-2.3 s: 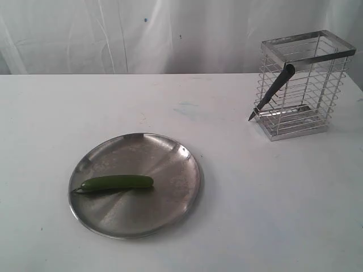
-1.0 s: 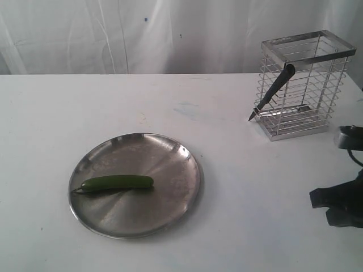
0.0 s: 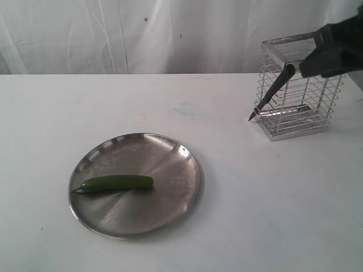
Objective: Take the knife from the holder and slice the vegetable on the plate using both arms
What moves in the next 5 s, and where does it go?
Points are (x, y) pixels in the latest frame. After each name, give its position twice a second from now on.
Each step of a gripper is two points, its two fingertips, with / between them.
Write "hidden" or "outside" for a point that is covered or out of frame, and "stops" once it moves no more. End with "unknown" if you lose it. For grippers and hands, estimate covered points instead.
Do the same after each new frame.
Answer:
black-handled knife: (272, 92) (272, 92) (272, 92) (272, 92) (270, 91) (272, 87) (279, 71) (207, 48) (186, 114) (186, 161) (170, 162)
wire knife holder: (301, 87) (301, 87) (300, 87) (300, 86) (292, 84) (281, 83) stops
right gripper: (302, 70)/(322, 74) (285, 70)/(311, 74) (271, 71)/(301, 76) (269, 76)/(293, 80) (274, 76)/(286, 80) (281, 68)/(290, 72) (297, 42)/(306, 48) (247, 22)/(255, 34) (217, 100)/(224, 112) (206, 150)/(212, 161) (196, 147)/(201, 159)

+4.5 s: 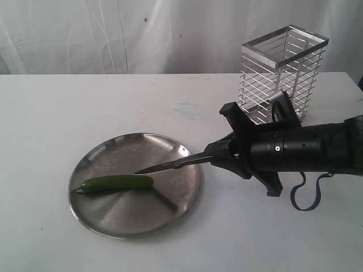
black-handled knife: (186, 161) (170, 162) (169, 169) (165, 176) stops
right gripper: (206, 150)/(212, 161) (196, 147)/(201, 159) (199, 160)/(206, 169) (201, 176)/(222, 189) (200, 178)/(224, 186) (180, 121)/(203, 126) (169, 120)/(190, 121) (162, 136)/(181, 133) (175, 156)/(193, 149) (195, 170)/(215, 165) (190, 174)/(209, 172)

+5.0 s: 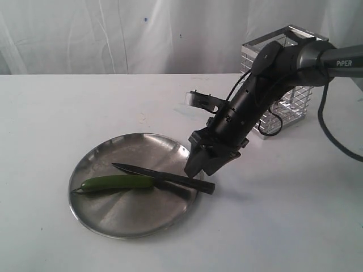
black-handled knife: (164, 177) (164, 177) (164, 177) (171, 169) (175, 170) (178, 180) (180, 189) (181, 188) (180, 189) (189, 175) (205, 150)
right gripper: (190, 174)/(209, 172) (191, 184)/(210, 181) (196, 190)/(208, 188) (198, 191)/(208, 190) (203, 185)/(213, 184) (203, 201)/(213, 200) (202, 219)/(213, 219) (199, 222)/(213, 222) (191, 221)/(210, 221) (198, 211)/(215, 209) (217, 196)/(228, 192)

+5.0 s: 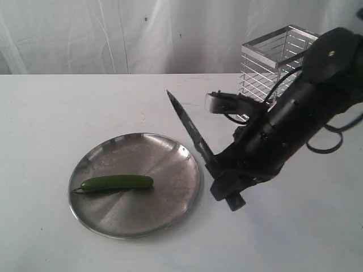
black-handled knife: (205, 150) (210, 138) (215, 132) (216, 140) (214, 139) (209, 117) (210, 125) (215, 136) (224, 156) (229, 164) (230, 172)
left gripper: outside outside outside outside outside (23, 168)/(30, 159) (84, 181)/(89, 163) (98, 183)/(102, 155) (110, 193)/(115, 166) (114, 194)/(116, 178) (110, 189)/(104, 175)
right gripper: (217, 196)/(228, 192) (220, 185)/(231, 181) (224, 181)/(236, 177) (225, 189)/(237, 185) (223, 187)/(235, 183) (217, 165)/(229, 161) (219, 172)/(231, 168) (226, 183)/(238, 178) (240, 202)/(252, 197) (246, 211)/(259, 206) (247, 218)/(260, 213)

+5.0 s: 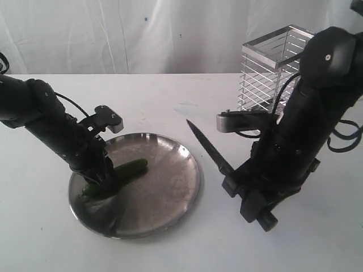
black-handled knife: (230, 172) (206, 176) (183, 179) (164, 182) (162, 182) (161, 182) (158, 178) (155, 175) (161, 182) stops
left gripper: (110, 189)/(104, 175) (117, 160)/(113, 149) (124, 132)/(123, 123) (131, 110)/(131, 104) (138, 116)/(138, 110) (144, 123)/(144, 117) (142, 136)/(142, 130) (140, 149)/(140, 143) (139, 133)/(140, 128) (140, 142)/(140, 136) (141, 148)/(141, 142)
right gripper: (247, 218)/(260, 213) (223, 219)/(236, 214) (200, 219)/(213, 215) (180, 219)/(193, 216) (176, 220)/(190, 216) (173, 220)/(186, 216) (170, 216)/(183, 212) (168, 211)/(179, 208) (172, 219)/(185, 215) stops

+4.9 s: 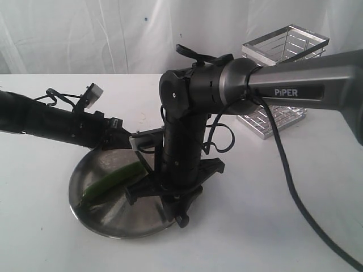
black-handled knife: (159, 182) (159, 181) (159, 181) (159, 180) (158, 179) (158, 176) (156, 176) (155, 177) (155, 186) (156, 189) (164, 192)
green cucumber: (112, 181) (112, 180) (112, 179) (112, 178) (113, 178) (114, 178) (114, 178) (114, 178) (111, 182) (107, 184) (104, 181)
left gripper: (141, 148)/(141, 142) (141, 148)/(141, 142) (142, 147)/(142, 142) (142, 148)/(142, 143) (142, 149)/(142, 143) (142, 147)/(142, 141) (143, 140)/(143, 134) (142, 147)/(142, 141) (138, 161)/(140, 155) (135, 160)/(137, 154) (138, 128)/(139, 122)
right gripper: (170, 219)/(182, 215) (170, 219)/(183, 215) (171, 218)/(183, 214) (170, 217)/(183, 213) (170, 216)/(183, 212) (170, 213)/(183, 209) (168, 213)/(180, 209) (167, 214)/(179, 210) (167, 224)/(180, 220) (172, 227)/(185, 222) (185, 231)/(197, 225)

